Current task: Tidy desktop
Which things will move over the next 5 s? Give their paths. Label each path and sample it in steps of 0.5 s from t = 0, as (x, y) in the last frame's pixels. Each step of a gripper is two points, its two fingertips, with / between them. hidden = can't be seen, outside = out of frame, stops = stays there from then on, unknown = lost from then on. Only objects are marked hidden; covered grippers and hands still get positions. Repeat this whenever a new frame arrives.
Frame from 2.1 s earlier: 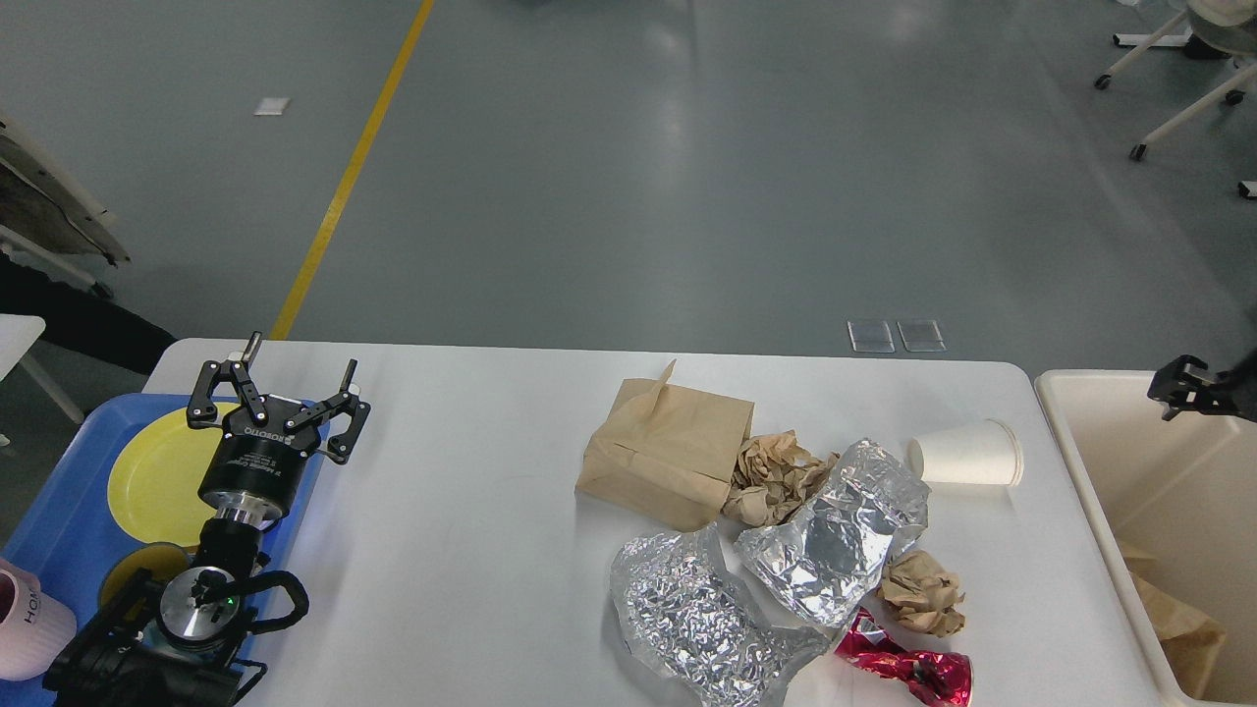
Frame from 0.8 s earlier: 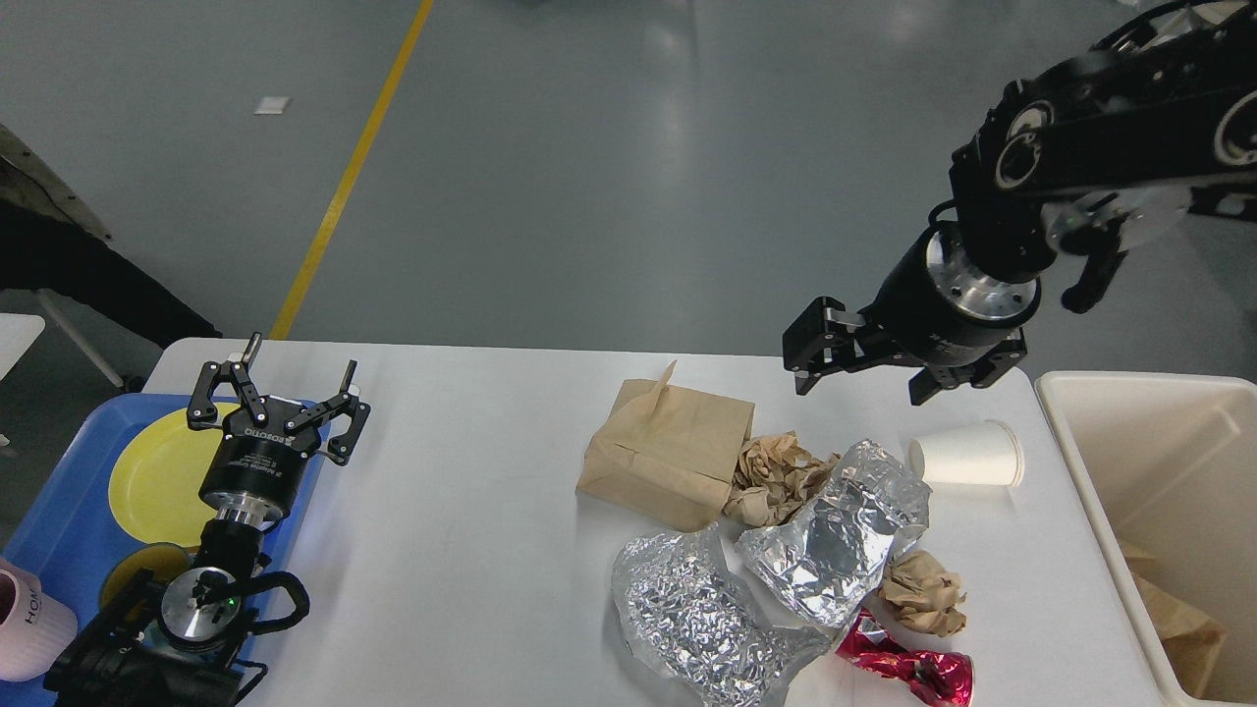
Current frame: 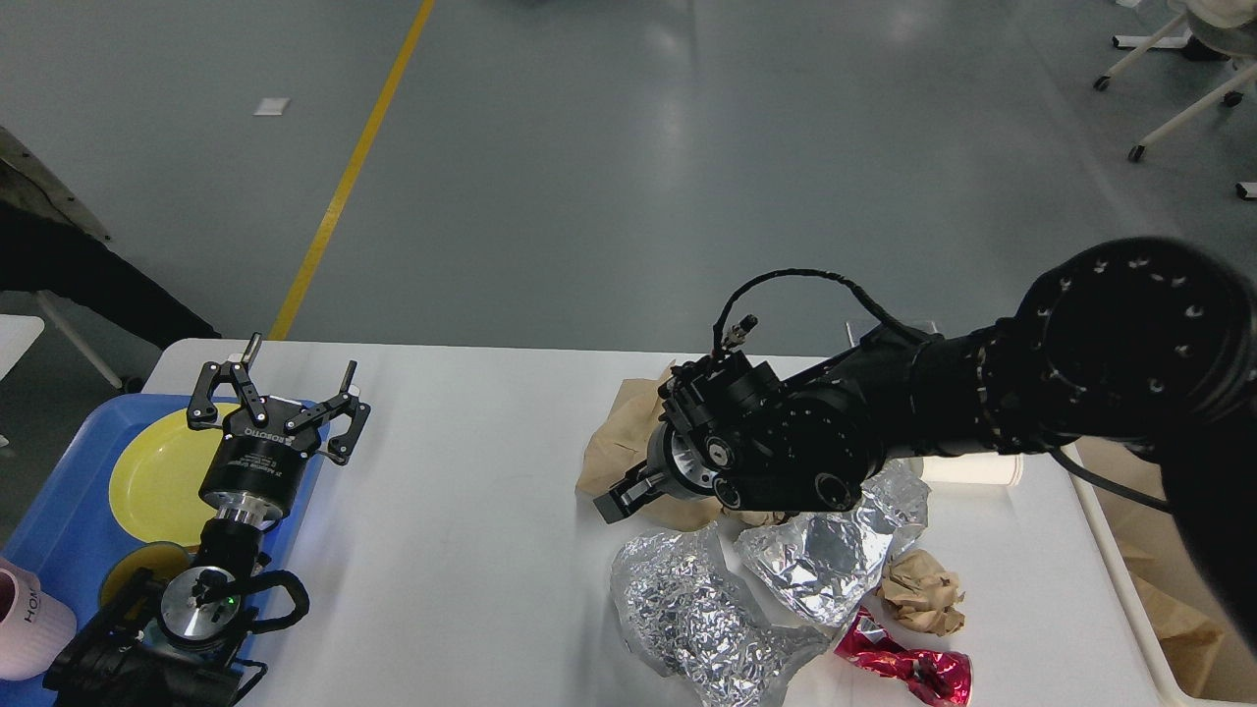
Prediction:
brown paper bag: (666, 450) (665, 450) (662, 450) (656, 442) (644, 405) (750, 370) (941, 362) (1086, 461) (1172, 539) (1215, 582) (1198, 578)
small crumpled brown paper: (921, 593) (921, 593) (921, 593) (929, 602) (943, 613) stops
large crumpled brown paper: (778, 479) hidden (778, 479) (779, 493) (770, 512) stops
flattened aluminium foil tray: (837, 536) (837, 537) (837, 540) (841, 548) (848, 564) stops
crushed red can: (905, 664) (905, 664) (905, 664) (916, 671) (931, 681) stops
robot's right gripper: (609, 501)/(670, 457) (622, 486)/(680, 447) (650, 486)/(668, 476) (661, 481)/(661, 481) (632, 410)/(632, 410) (708, 277)/(708, 277) (954, 342)/(954, 342) (1188, 362)/(1188, 362) outside (1231, 554)/(1231, 554) (1203, 626)/(1203, 626)

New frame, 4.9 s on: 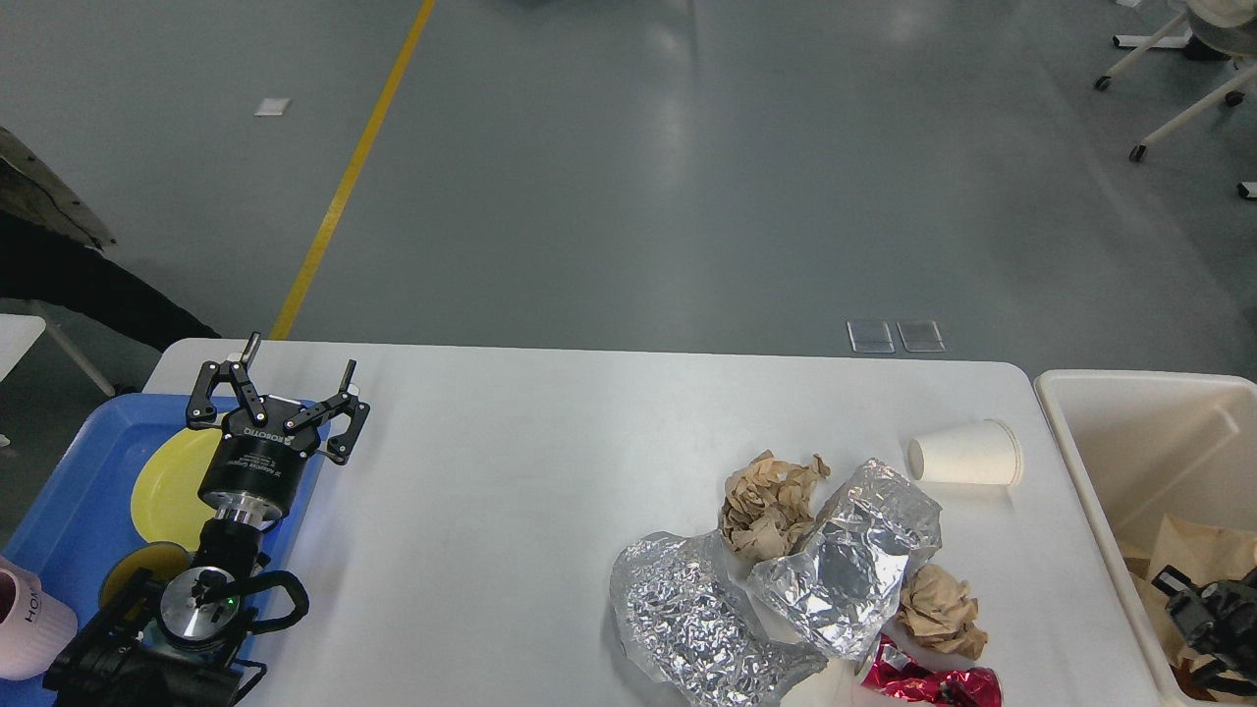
brown paper bag: (1204, 577) (1185, 579) (1174, 574) stops
small crumpled brown paper: (943, 613) (943, 613) (943, 613) (943, 613) (943, 613) (943, 613) (943, 613) (943, 613) (944, 619) (946, 620) (969, 594)
robot's right gripper: (1213, 617)/(1213, 617) (1165, 586)/(1245, 646) (1168, 542)/(1247, 600) (1085, 442)/(1191, 462) (949, 418)/(1074, 416) (908, 474)/(1025, 477) (925, 564)/(1020, 586) (915, 598)/(1003, 626) (914, 602)/(992, 632) (928, 630)/(937, 634) (937, 628)/(937, 628)

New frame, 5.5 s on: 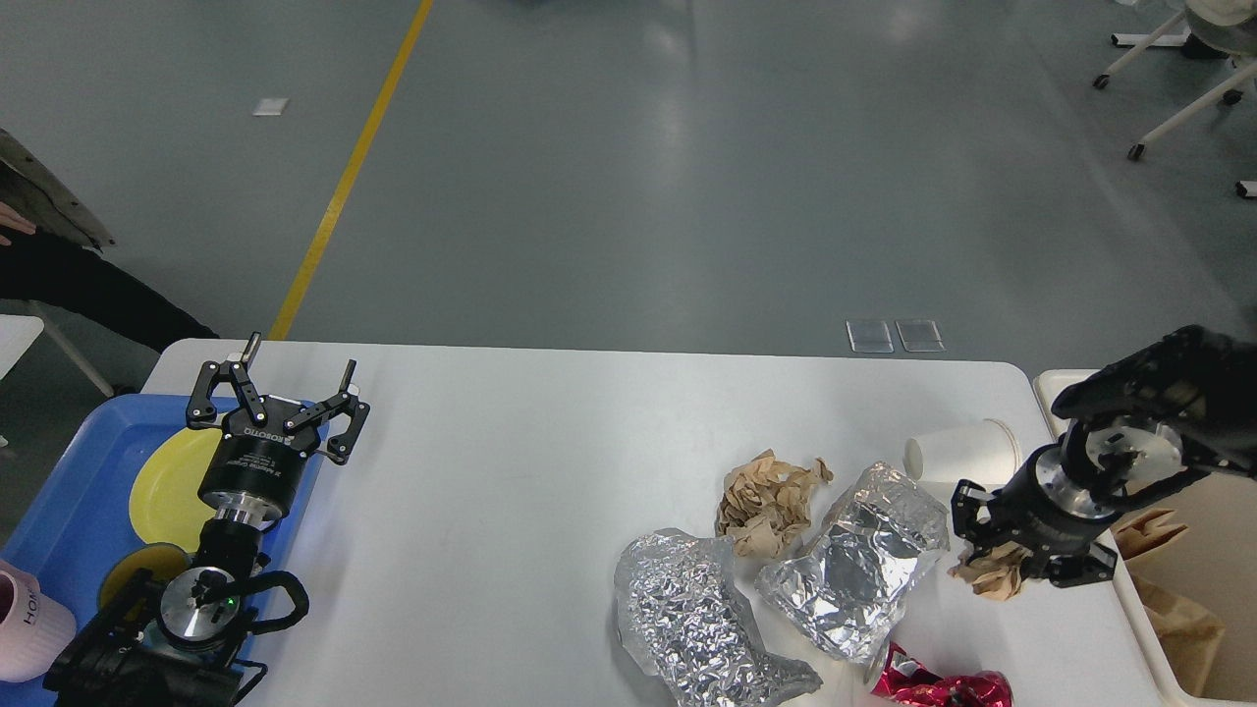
small crumpled brown paper: (994, 566) (1101, 464) (1153, 475) (1245, 544) hidden hidden hidden hidden hidden hidden hidden
robot's right gripper: (973, 591)/(973, 591) (1089, 456)/(1089, 456) (1146, 474)/(1146, 474) (1249, 549)/(1249, 549) (1227, 620)/(1227, 620) (1177, 601)/outside (1173, 593)/outside (1170, 484)/outside (995, 411)/(1108, 410) (941, 418)/(1073, 417) (826, 379)/(934, 375)

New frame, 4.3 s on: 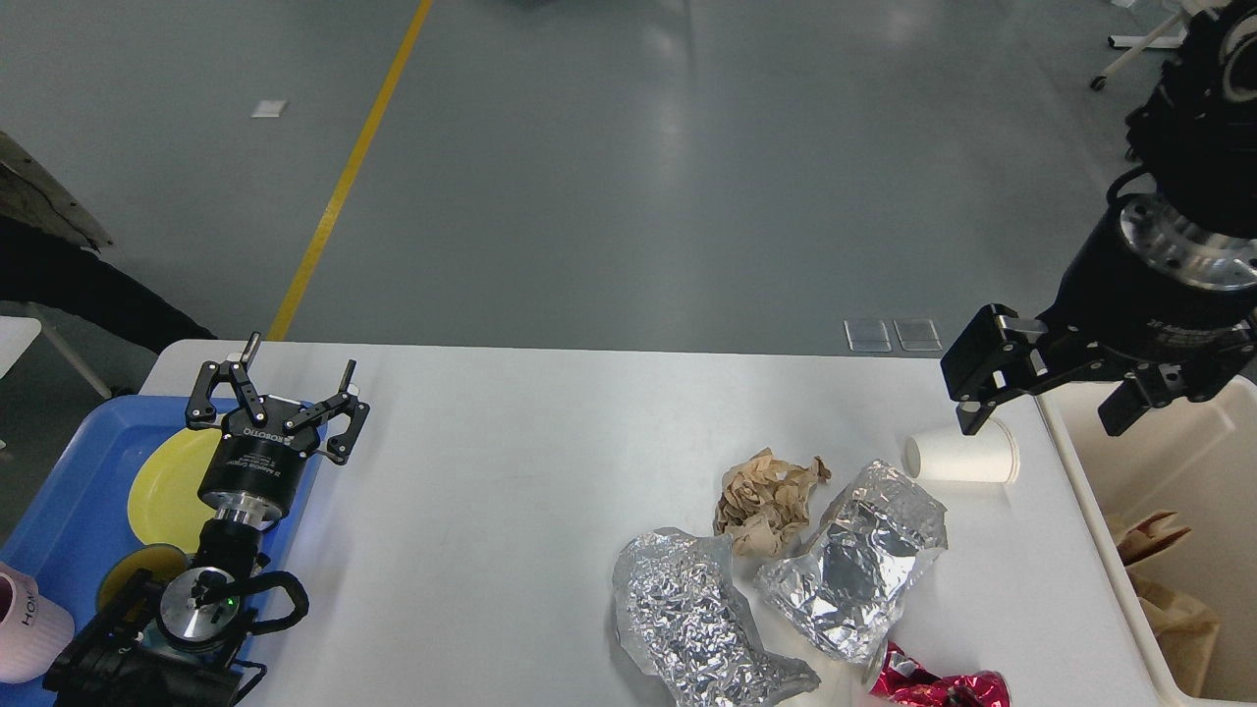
large crumpled brown paper: (772, 503) (772, 503) (772, 503) (770, 507) (768, 508) (768, 509) (768, 510) (785, 497) (887, 406) (990, 381) (1124, 373)
robot's right gripper: (956, 431)/(1087, 429) (899, 390)/(1020, 392) (713, 429)/(801, 420) (712, 507)/(790, 504) (714, 533)/(789, 536) (709, 526)/(773, 533) (737, 538)/(737, 538) (724, 516)/(724, 516) (808, 408)/(808, 408) (943, 377)/(943, 377) (1045, 363)/(1045, 363)

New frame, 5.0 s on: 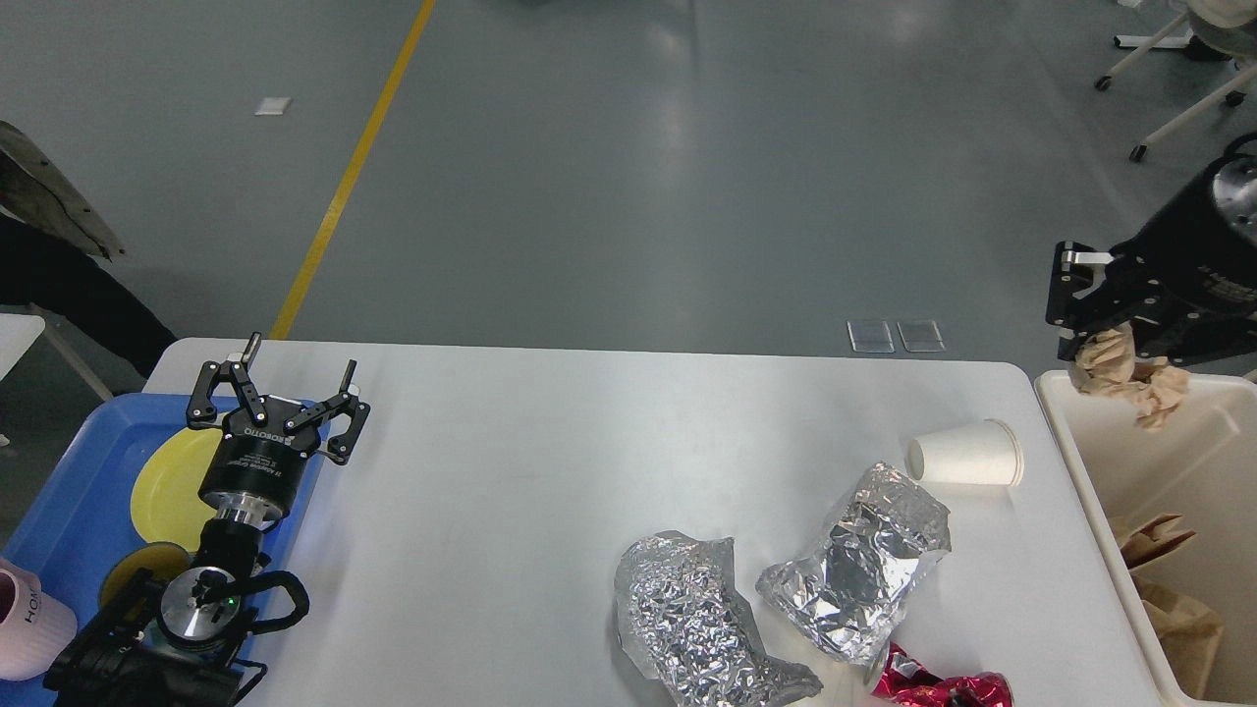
robot's right gripper: (1051, 363)/(1051, 363) outside outside (1233, 580)/(1233, 580) (1169, 600)/(1254, 655) (1159, 603)/(1242, 658) (1164, 515)/(1255, 562) (1007, 411)/(1113, 422) (939, 451)/(1056, 439) (932, 492)/(1033, 506) (892, 575)/(975, 595)

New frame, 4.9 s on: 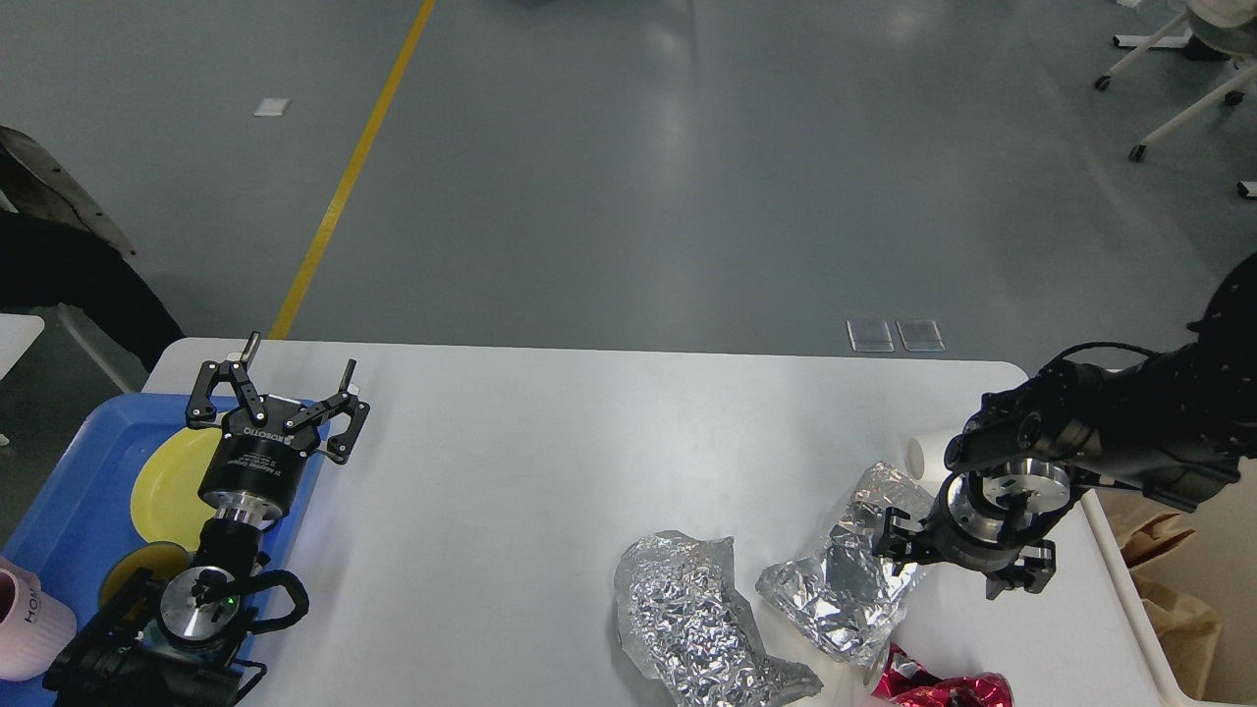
flattened aluminium foil tray: (858, 564) (852, 566) (845, 568) (853, 530) (919, 443) (1015, 368) (1158, 413) (1222, 519) (1212, 588) (1210, 619) (1208, 634)
crushed red can: (941, 685) (953, 692) (965, 698) stops
robot's right gripper: (898, 571)/(984, 589) (911, 604)/(913, 605) (898, 616)/(898, 616) (871, 590)/(871, 590) (963, 507)/(963, 507) (1072, 420)/(1072, 420) (1240, 447)/(1240, 447) outside outside (1224, 624)/outside (1222, 594)/outside

